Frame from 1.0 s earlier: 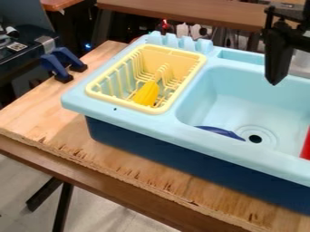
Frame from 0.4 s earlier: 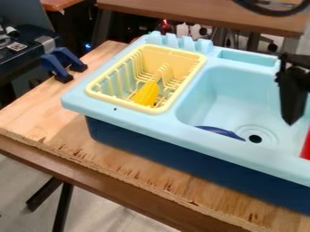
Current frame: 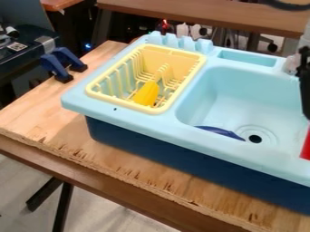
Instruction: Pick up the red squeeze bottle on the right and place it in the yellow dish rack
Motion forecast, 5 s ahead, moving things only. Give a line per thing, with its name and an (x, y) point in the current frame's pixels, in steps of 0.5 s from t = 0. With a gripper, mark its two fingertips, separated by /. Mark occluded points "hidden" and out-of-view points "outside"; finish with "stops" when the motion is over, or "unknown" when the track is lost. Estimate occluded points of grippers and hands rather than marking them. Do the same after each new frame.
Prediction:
red squeeze bottle: (308, 141) (308, 141) (308, 139) (308, 135) (308, 107) (279, 85) (221, 49) (196, 35) (171, 20) (152, 30) (151, 36)
black robot gripper: (308, 122)/(308, 133) (301, 116)/(308, 127) (302, 112)/(308, 122) (305, 109)/(308, 118) (306, 78)/(308, 87) (263, 57)/(287, 65) (201, 21)/(226, 26) outside outside (129, 6)/(151, 8) (134, 12)/(155, 14)

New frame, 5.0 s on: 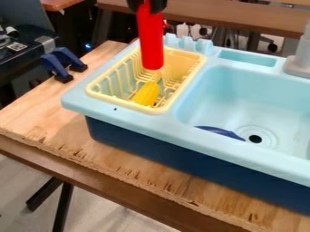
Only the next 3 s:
red squeeze bottle: (151, 36) (149, 41) (147, 45) (146, 48) (146, 49) stops
black robot gripper: (134, 12)/(155, 14) (133, 17)/(153, 20) (132, 23)/(151, 25) outside outside outside outside

